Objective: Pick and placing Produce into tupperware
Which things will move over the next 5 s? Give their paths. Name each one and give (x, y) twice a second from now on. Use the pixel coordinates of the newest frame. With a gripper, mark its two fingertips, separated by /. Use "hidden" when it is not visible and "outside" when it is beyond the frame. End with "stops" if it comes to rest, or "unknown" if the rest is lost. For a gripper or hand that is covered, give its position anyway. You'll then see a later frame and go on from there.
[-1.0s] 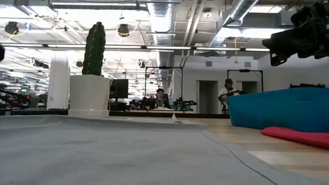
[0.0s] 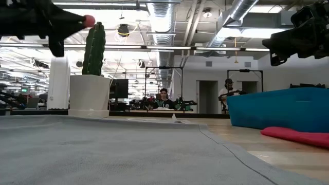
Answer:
small pink round fruit: (88, 21) (106, 35) (146, 42) (204, 38) (235, 52) (250, 72) hidden hidden hidden hidden hidden
robot's left gripper: (87, 24)/(86, 19) (101, 48)/(101, 44) (144, 44)/(143, 42) (201, 41)/(202, 38) (231, 56)/(233, 53) (244, 78)/(248, 74) (236, 73)/(245, 64) (199, 5)/outside outside outside (82, 3)/outside
robot's right gripper: (271, 37)/(263, 43) (271, 37)/(263, 43) (271, 37)/(263, 43) (271, 37)/(263, 43) (271, 37)/(263, 43) (271, 37)/(263, 43) (271, 37)/(263, 43) (271, 37)/(263, 43) (271, 37)/(263, 43) (270, 37)/(262, 43) (280, 17)/(270, 24)

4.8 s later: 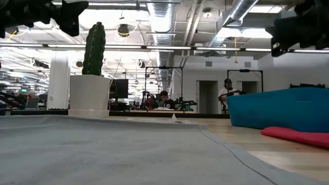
robot's left gripper: (88, 2)/outside (72, 6)/outside (74, 13)/(59, 0) (75, 12)/outside (77, 20)/(64, 9) (75, 55)/(66, 46) (73, 63)/(64, 55) stops
robot's right gripper: (274, 24)/(265, 31) (279, 13)/(270, 20) (279, 17)/(270, 23) (274, 30)/(265, 35) (266, 38)/(259, 42) stops

